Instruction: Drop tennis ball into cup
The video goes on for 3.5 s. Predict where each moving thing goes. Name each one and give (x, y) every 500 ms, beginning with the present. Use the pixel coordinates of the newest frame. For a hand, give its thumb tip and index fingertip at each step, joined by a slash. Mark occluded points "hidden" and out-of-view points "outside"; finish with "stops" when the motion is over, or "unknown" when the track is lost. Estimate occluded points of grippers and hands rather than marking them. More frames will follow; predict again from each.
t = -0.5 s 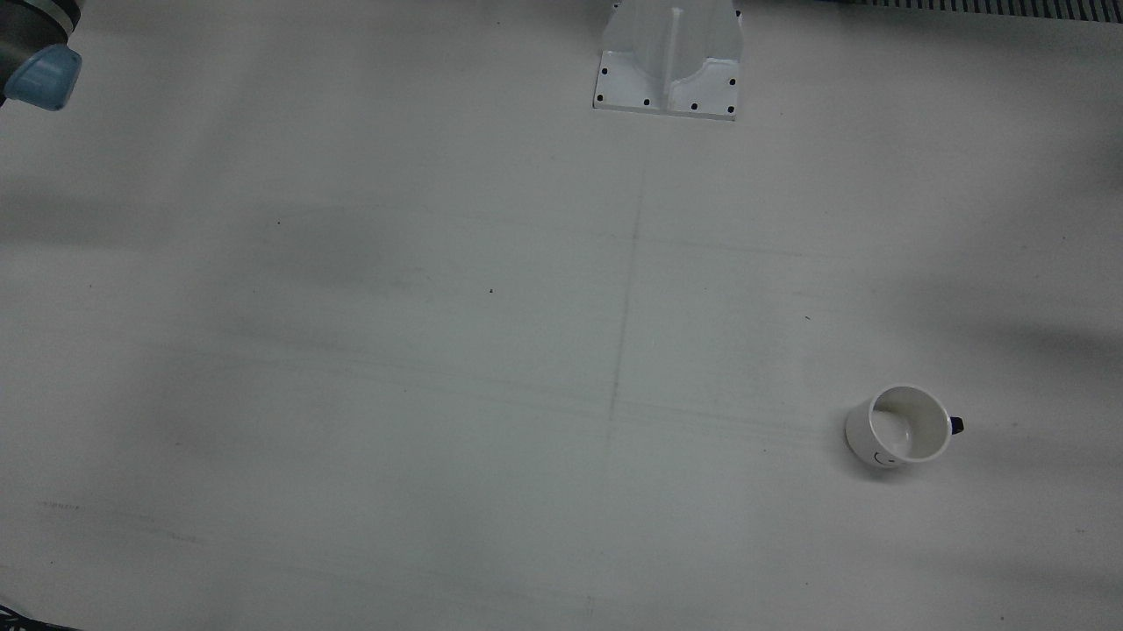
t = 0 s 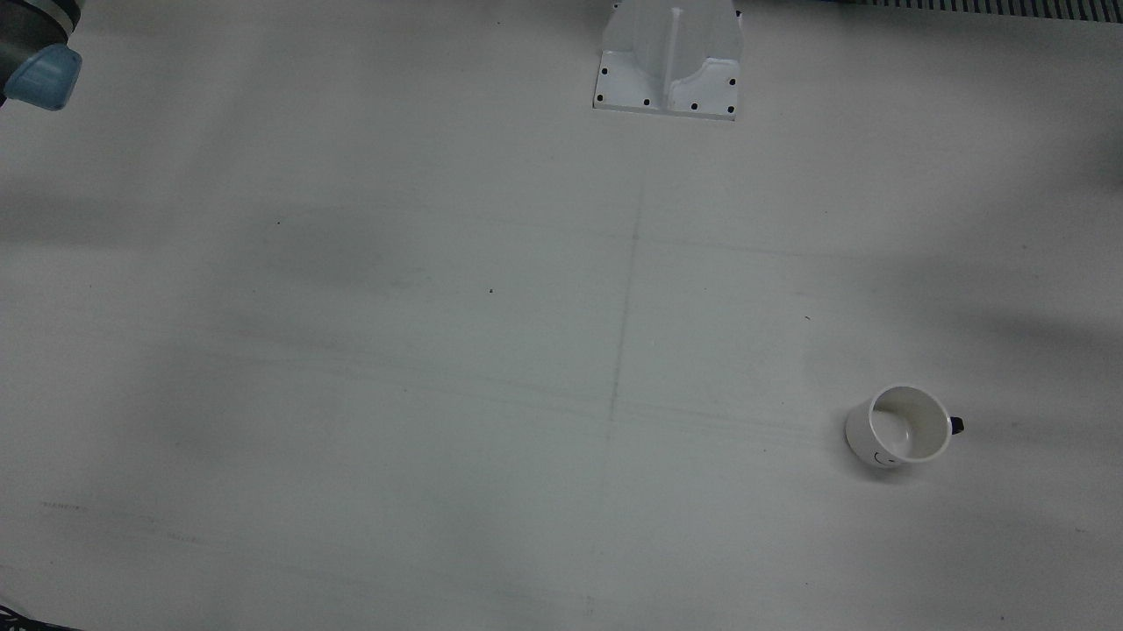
yellow-green tennis ball: hidden hidden (975, 388) (952, 402) (929, 416) (909, 428) (903, 431) (898, 433)
five-fingered robot hand: outside outside (920, 289)/(895, 445) (923, 293)/(913, 468) (926, 297)/(931, 490) (928, 300)/(946, 508) outside outside

